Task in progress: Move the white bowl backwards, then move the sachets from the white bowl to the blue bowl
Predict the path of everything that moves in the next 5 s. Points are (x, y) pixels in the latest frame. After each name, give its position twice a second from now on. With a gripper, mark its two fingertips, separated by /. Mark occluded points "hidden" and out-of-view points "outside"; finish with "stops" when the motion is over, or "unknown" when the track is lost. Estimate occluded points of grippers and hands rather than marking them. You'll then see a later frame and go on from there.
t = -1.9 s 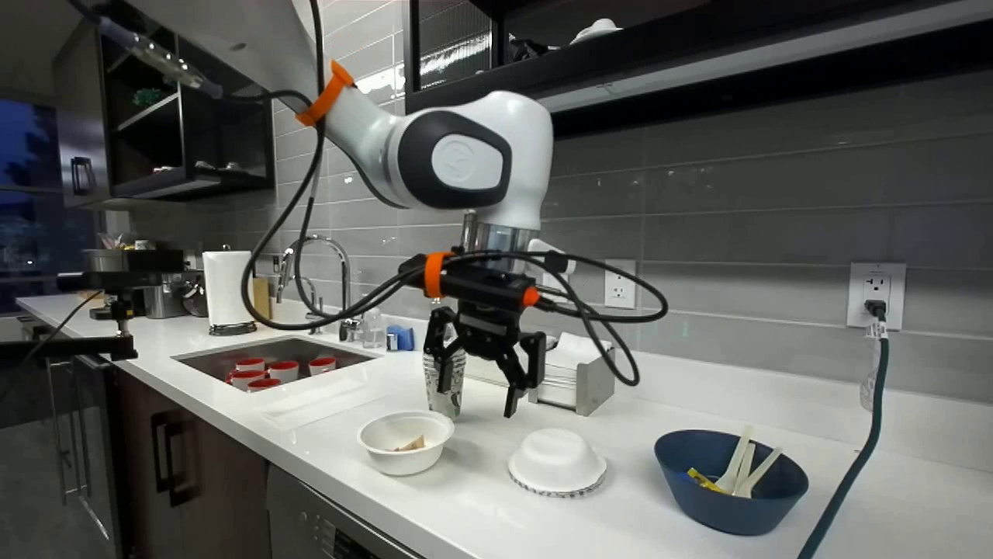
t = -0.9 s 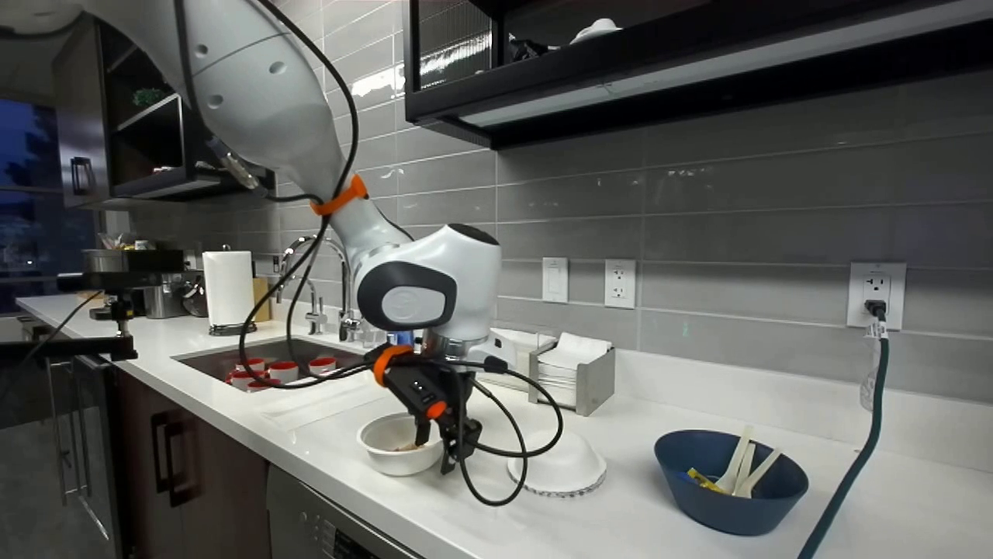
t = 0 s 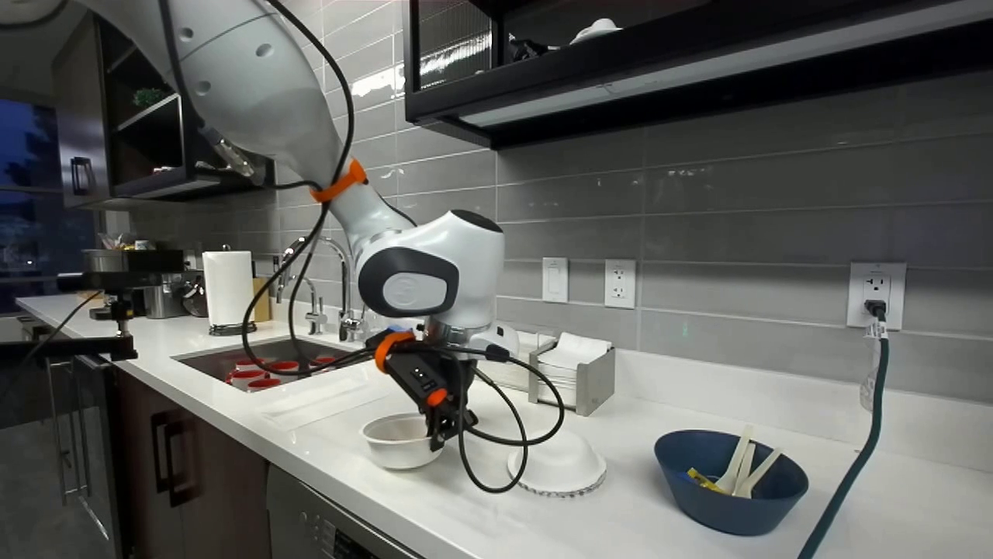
white bowl: (405, 441) (435, 429) (509, 360) (591, 388) (657, 410) (666, 411) (649, 417) stops
red and brown sachets: hidden hidden hidden hidden hidden (661, 411) (644, 418) stops
gripper: (436, 448)/(433, 445) (456, 431)/(454, 428) (525, 373)/(524, 370) (606, 389)/(606, 385) (658, 426)/(658, 423) (659, 425)/(660, 422) (631, 421)/(632, 417) (602, 417)/(606, 392) (603, 393)/(592, 361) (624, 377)/(599, 362) (650, 382)/(622, 371)

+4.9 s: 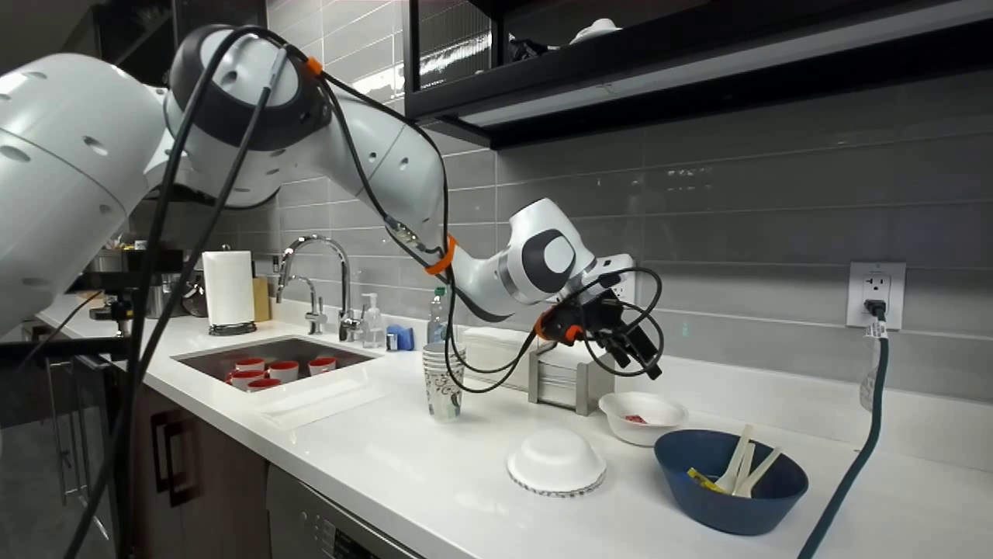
gripper: (654, 374)/(626, 364) (654, 399)/(622, 384) (660, 404)/(626, 387) (659, 407)/(625, 390) (654, 425)/(630, 410) (656, 432)/(645, 425) (651, 425)/(651, 424) (660, 382)/(658, 381) (660, 426)/(640, 414) (658, 425)/(626, 404) (660, 440)/(632, 421)

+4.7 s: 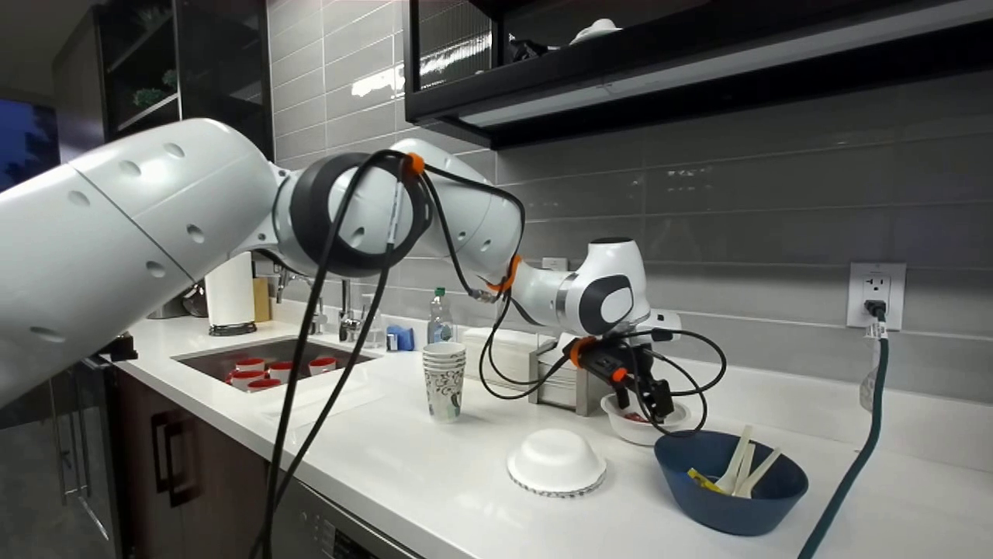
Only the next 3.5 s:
red and brown sachets: (636, 418) (640, 416) (643, 398) (645, 376) (647, 354) (673, 402) (698, 450) (715, 481)
gripper: (657, 428)/(626, 408) (659, 439)/(637, 424) (649, 424)/(644, 421) (653, 389)/(651, 388) (655, 360)/(653, 359) (691, 422)/(679, 409) (678, 453)/(656, 419) (604, 370)/(576, 343)

